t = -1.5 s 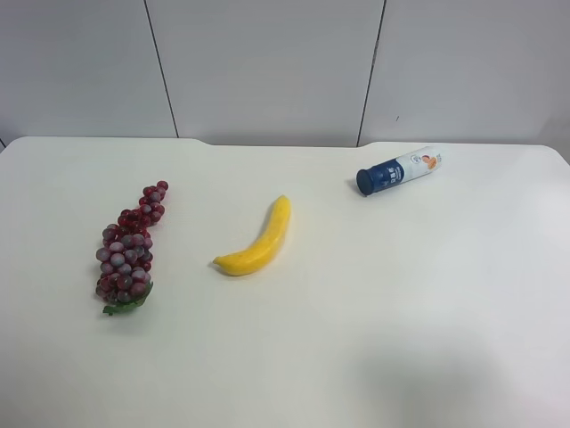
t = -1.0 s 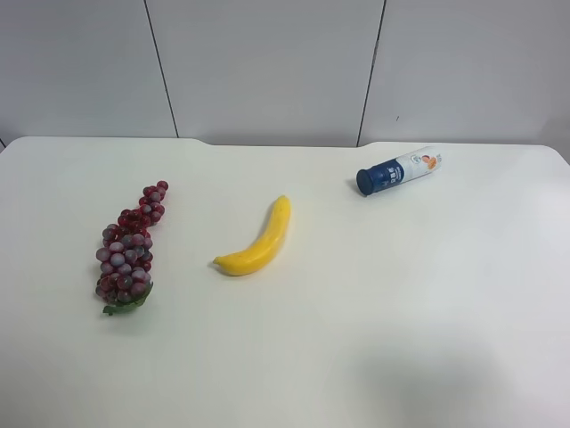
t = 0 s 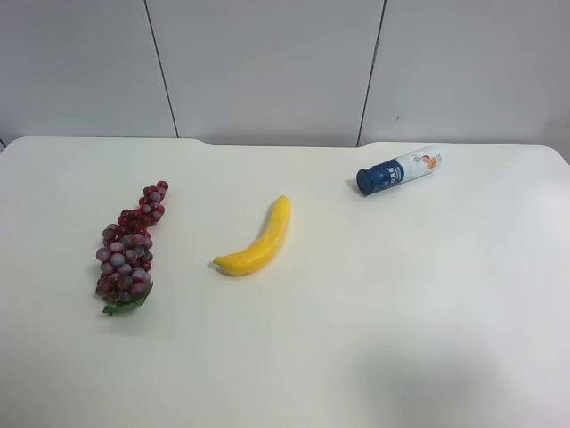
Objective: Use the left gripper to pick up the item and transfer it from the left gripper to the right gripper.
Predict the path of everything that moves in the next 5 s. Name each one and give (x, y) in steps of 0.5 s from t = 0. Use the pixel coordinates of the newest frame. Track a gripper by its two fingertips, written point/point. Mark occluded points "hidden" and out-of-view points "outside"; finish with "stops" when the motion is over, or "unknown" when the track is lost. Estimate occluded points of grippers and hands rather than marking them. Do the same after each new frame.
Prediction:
bunch of red grapes: (130, 250) (130, 250) (130, 250) (130, 250) (131, 250) (132, 252) (133, 252) (119, 247) (82, 234) (59, 203) (104, 170)
left gripper: outside outside (15, 243)/(110, 238) (51, 260)/(135, 253) (84, 277)/(156, 269) (101, 286)/(155, 281) (109, 282)/(146, 279) (97, 267)/(131, 266) (63, 244)/(101, 248) (46, 212)/(82, 218) (96, 177)/(125, 192)

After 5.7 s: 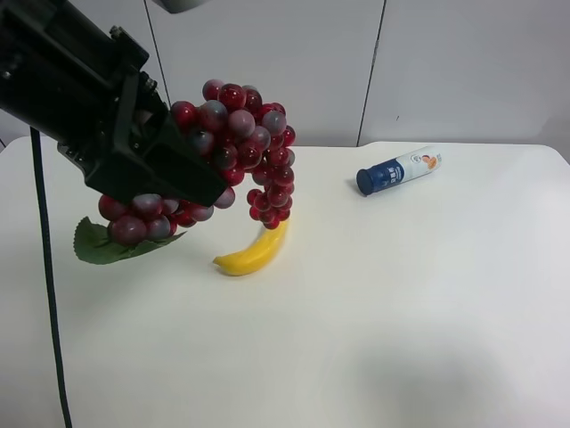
bunch of red grapes: (201, 167) (216, 165) (224, 164) (212, 166) stops
left gripper: (196, 168)/(219, 200) (201, 154)/(216, 202) (202, 143)/(208, 202) (192, 137)/(193, 196) (191, 137)/(192, 195) (191, 136)/(192, 195) (191, 136)/(192, 195) (191, 136)/(192, 195) (193, 138)/(193, 196) stops
right gripper: outside outside outside outside outside outside outside (478, 201)/(554, 147) (396, 221)/(463, 158) (294, 247)/(350, 171) (231, 250)/(283, 171)

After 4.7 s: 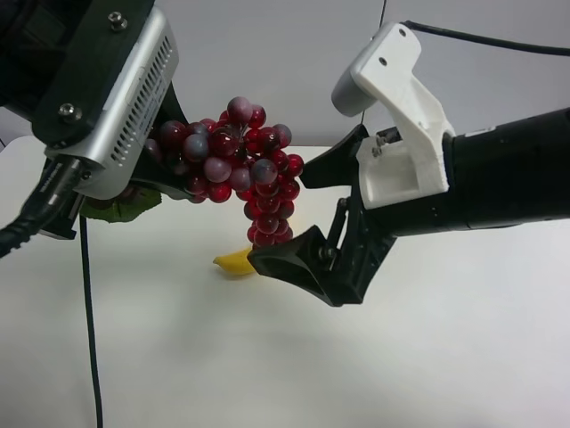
bunch of red grapes: (213, 168) (212, 168) (210, 165) (211, 173) (215, 194) stops
left gripper: (195, 140)/(194, 198) (195, 140)/(194, 198) (195, 140)/(194, 197) (207, 126)/(195, 214) (219, 116)/(199, 234) (143, 97)/(139, 215) (31, 118)/(51, 231) outside outside outside outside
right gripper: (248, 259)/(300, 177) (218, 244)/(269, 167) (213, 224)/(246, 177) (220, 215)/(239, 189) stops

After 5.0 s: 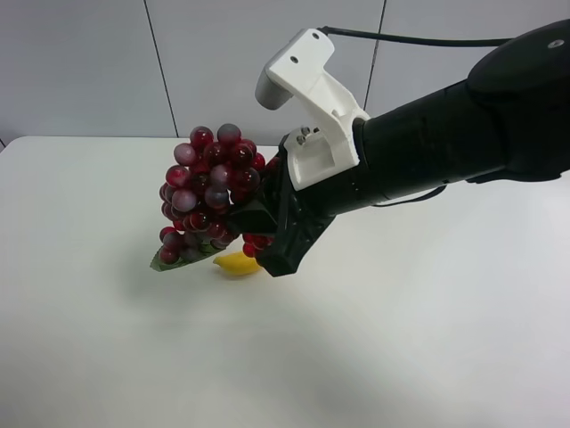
bunch of red grapes: (214, 196) (214, 196) (214, 196) (220, 188) (245, 174) (370, 129) (451, 137) (470, 178) (466, 214) (461, 248) (459, 260)
right gripper: (222, 218)/(239, 192) (222, 218)/(239, 192) (222, 218)/(239, 192) (225, 209)/(244, 186) (243, 193)/(263, 176) (365, 138)/(385, 129) (452, 146)/(471, 140) (476, 183)/(495, 177) (470, 221)/(489, 216) (467, 273)/(488, 267) (464, 292)/(486, 285)

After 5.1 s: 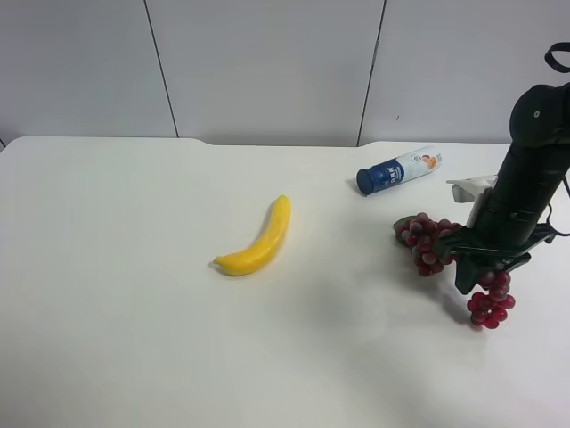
right gripper: (463, 293)/(485, 286) (446, 296)/(503, 285) (467, 257)/(533, 246) (503, 206)/(568, 198) outside outside outside outside outside outside outside

